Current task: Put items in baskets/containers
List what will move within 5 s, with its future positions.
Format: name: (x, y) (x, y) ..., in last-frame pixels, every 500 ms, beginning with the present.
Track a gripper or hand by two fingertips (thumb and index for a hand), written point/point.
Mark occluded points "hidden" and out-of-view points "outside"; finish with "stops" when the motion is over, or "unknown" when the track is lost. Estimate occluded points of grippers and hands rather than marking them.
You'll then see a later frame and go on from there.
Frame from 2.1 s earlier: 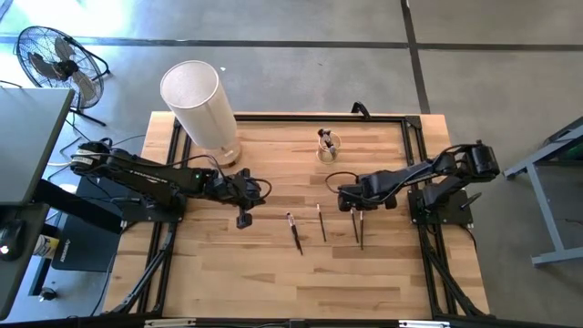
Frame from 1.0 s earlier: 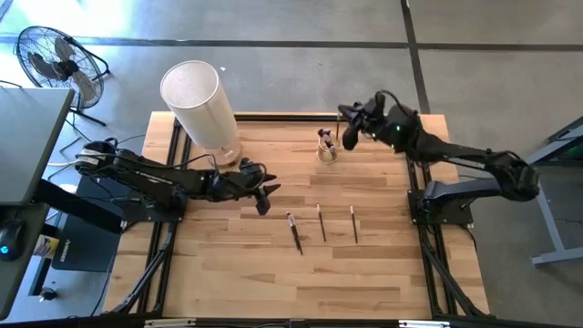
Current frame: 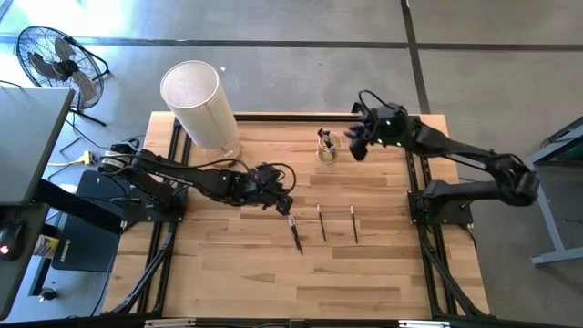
thin black makeup brush: (293, 231) (293, 231) (293, 231) (293, 232) (290, 238) (300, 237) (334, 213) (350, 190) (329, 148) (329, 137) (329, 145)
robot's left gripper: (284, 185)/(290, 190) (282, 203)/(287, 204) (291, 213)/(296, 213) (285, 210)/(290, 210) (286, 215)/(286, 215) (300, 212)/(300, 212) (345, 191)/(345, 191) (359, 176)/(359, 176) (328, 135)/(328, 135) (331, 120)/(331, 120) (332, 136)/(334, 140)
robot's right gripper: (345, 135)/(348, 130) (365, 170)/(367, 167) (366, 175)/(367, 173) (367, 180)/(367, 178) (367, 181)/(367, 179) (366, 181)/(367, 180) (368, 198)/(368, 198) (360, 206)/(360, 206) (359, 185)/(359, 185) (361, 177)/(361, 177) (362, 172)/(362, 172)

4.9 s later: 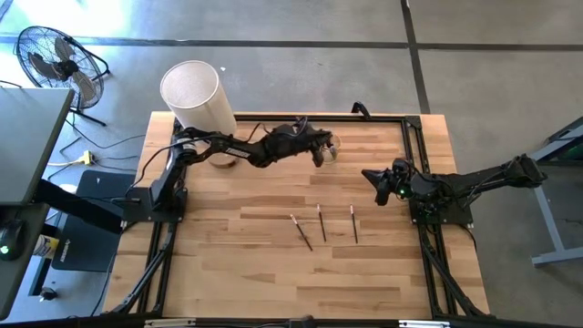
thin black makeup brush: (354, 224) (354, 224) (354, 224) (354, 224) (354, 224) (354, 224) (355, 224) (354, 216) (336, 187) (333, 163) (329, 145)
robot's left gripper: (332, 134)/(333, 136) (345, 139)/(349, 147) (325, 179)/(326, 180) (306, 229)/(306, 229) (271, 217)/(271, 217) (263, 221)/(263, 221) (261, 222)/(261, 222) (261, 221)/(261, 221) (272, 202)/(273, 206) (282, 180)/(286, 186) (298, 186)/(303, 191)
robot's right gripper: (362, 172)/(362, 172) (360, 177)/(360, 177) (358, 191)/(358, 191) (347, 188)/(347, 188) (352, 199)/(354, 198) (351, 204)/(357, 202) (351, 206)/(354, 204) (350, 203)/(350, 203) (336, 160)/(336, 160) (338, 124)/(338, 124) (335, 137)/(335, 135)

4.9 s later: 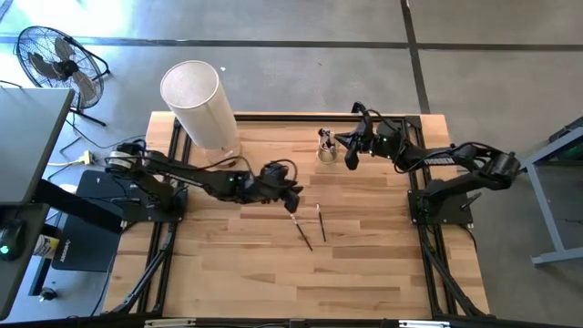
long black makeup brush: (302, 232) (302, 232) (302, 232) (302, 232) (302, 232) (300, 232) (297, 233) (303, 230) (315, 217) (339, 184) (348, 149)
robot's left gripper: (298, 184)/(303, 188) (285, 190)/(293, 193) (280, 211)/(287, 209) (286, 215)/(294, 213) (289, 219)/(297, 217) (287, 220)/(295, 217) (288, 216)/(288, 216) (300, 209)/(300, 208) (317, 192)/(317, 192) (350, 165)/(350, 165) (356, 144)/(356, 144)
robot's right gripper: (334, 137)/(335, 136) (345, 158)/(347, 154) (363, 188)/(363, 188) (363, 190)/(364, 189) (365, 190)/(365, 189) (366, 191)/(366, 190) (367, 194)/(367, 192) (367, 194)/(367, 192) (366, 193)/(367, 192) (366, 189)/(367, 188) (365, 177)/(366, 177)

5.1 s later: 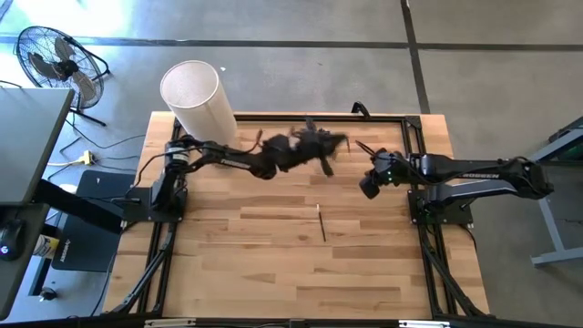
long black makeup brush: (348, 143) (332, 137) (331, 143) (331, 147) stops
thin black makeup brush: (322, 223) (322, 223) (322, 223) (322, 223) (322, 223) (322, 223) (322, 223) (322, 223) (322, 223) (322, 222) (343, 187)
robot's left gripper: (348, 135)/(348, 135) (336, 124)/(336, 124) (332, 138)/(334, 141) (346, 136)/(351, 146) (332, 205)/(332, 205) (285, 223)/(285, 223) (259, 217)/(259, 217) (257, 217)/(257, 217) (256, 219)/(256, 219) (256, 218)/(256, 218) (257, 214)/(257, 214)
robot's right gripper: (365, 175)/(365, 174) (363, 168)/(364, 168) (363, 168)/(363, 168) (368, 182)/(368, 181) (359, 201)/(359, 201) (337, 168)/(337, 168) (322, 187)/(322, 187) (318, 201)/(322, 199) (318, 206)/(321, 204) (320, 201)/(320, 201) (345, 166)/(345, 166)

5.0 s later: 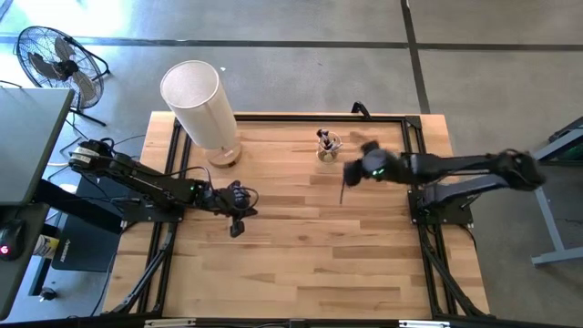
thin black makeup brush: (343, 187) (338, 139) (332, 137) (330, 143) stops
robot's left gripper: (257, 214)/(257, 214) (266, 204)/(266, 204) (267, 201)/(267, 201) (267, 201)/(267, 201) (268, 203)/(268, 203) (266, 197)/(266, 197) (243, 190)/(243, 190) (232, 191)/(232, 191) stops
robot's right gripper: (345, 166)/(345, 166) (346, 113)/(346, 113) (330, 128)/(330, 128) (332, 119)/(332, 119) (331, 136)/(333, 131) (334, 145)/(335, 141) (330, 161)/(330, 161) (331, 166)/(331, 165) (333, 188)/(333, 188) (350, 202)/(350, 202) (366, 196)/(366, 196)

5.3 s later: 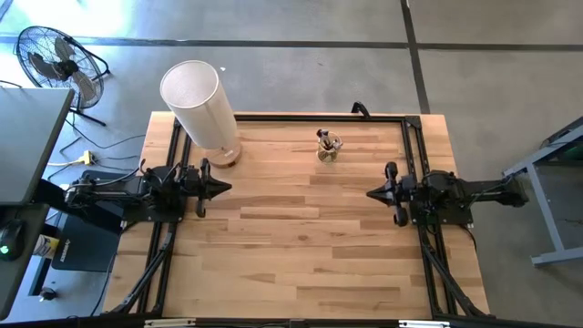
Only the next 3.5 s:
human hand: outside outside outside outside (0, 266)/(3, 248) (0, 238)/(4, 224) (1, 231)/(10, 224) (1, 228)/(14, 224)

